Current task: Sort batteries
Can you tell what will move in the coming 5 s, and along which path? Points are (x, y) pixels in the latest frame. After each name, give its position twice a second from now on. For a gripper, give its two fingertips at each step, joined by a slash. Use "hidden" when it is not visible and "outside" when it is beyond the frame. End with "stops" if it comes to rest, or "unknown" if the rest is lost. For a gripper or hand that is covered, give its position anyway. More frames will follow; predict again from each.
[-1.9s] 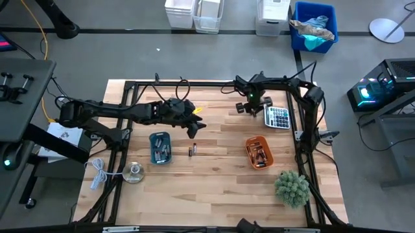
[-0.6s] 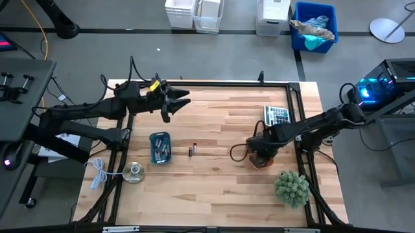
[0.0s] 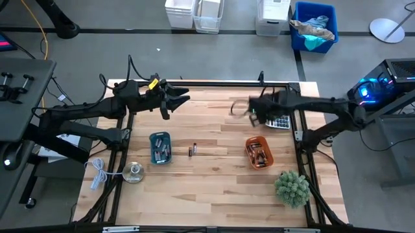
white calculator: (277, 117) (277, 117) (278, 116) (275, 105) (241, 99) (228, 100) (221, 101) stops
silver battery: hidden hidden hidden (265, 113) (265, 113) (265, 113) (265, 113) (265, 113) (230, 126) (194, 139) (166, 150)
robot's left gripper: (189, 90)/(190, 96) (189, 90)/(190, 97) (189, 90)/(190, 97) (189, 90)/(190, 97) (189, 90)/(190, 96) (189, 91)/(189, 96) (189, 91)/(190, 97) (189, 92)/(190, 97) (189, 91)/(188, 96) (178, 82)/(174, 90) (179, 81)/(174, 88)
robot's right gripper: (263, 119)/(270, 117) (260, 116)/(267, 114) (265, 118)/(270, 116) (270, 104)/(271, 104) (229, 97)/(230, 97) (209, 103)/(214, 99) (248, 101)/(256, 97) (261, 111)/(269, 111) (262, 115)/(264, 115) (206, 123)/(207, 123) (163, 147)/(163, 146)

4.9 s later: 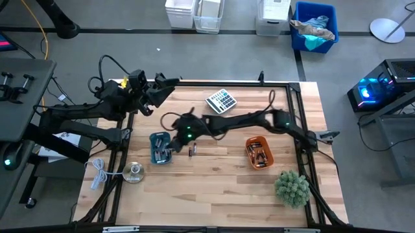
robot's left gripper: (178, 80)/(174, 87) (179, 82)/(175, 88) (181, 83)/(177, 90) (201, 124)/(205, 128) (190, 149)/(195, 152) (187, 148)/(191, 150) (188, 151)/(192, 153) (187, 154)/(191, 155) (189, 152)/(190, 152) (226, 135)/(227, 136) (256, 148)/(257, 151)
robot's right gripper: (168, 145)/(169, 145) (157, 146)/(160, 142) (206, 129)/(209, 121) (244, 137)/(250, 134) (249, 135)/(255, 132) (249, 135)/(255, 131) (249, 134)/(256, 130) (249, 134)/(256, 130) (247, 133)/(254, 129) (244, 110)/(249, 105) (251, 89)/(257, 85)

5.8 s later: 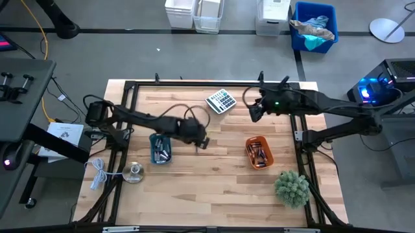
silver battery: (196, 148) hidden hidden hidden hidden (160, 150) stops
robot's left gripper: (197, 136)/(203, 138) (191, 148)/(198, 150) (192, 150)/(193, 151) (170, 142)/(171, 143) (156, 145)/(161, 148) (158, 127)/(161, 130) (160, 127)/(160, 127) stops
robot's right gripper: (248, 106)/(256, 101) (244, 111)/(251, 105) (245, 111)/(253, 105) (244, 107)/(251, 101) (244, 108)/(251, 102) (252, 119)/(257, 114) (268, 131)/(268, 131) (254, 127)/(254, 127) (256, 138)/(256, 138) (255, 136)/(255, 136) (258, 124)/(258, 124)

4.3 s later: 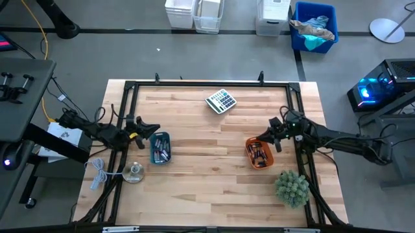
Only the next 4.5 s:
robot's left gripper: (160, 126)/(160, 127) (160, 126)/(160, 127) (159, 118)/(159, 118) (154, 106)/(154, 106) (154, 106)/(154, 106) (163, 128)/(163, 129) (163, 139)/(163, 140) stops
robot's right gripper: (256, 139)/(256, 139) (257, 124)/(257, 124) (262, 119)/(262, 119) (262, 126)/(262, 126) (261, 128)/(261, 128) stops

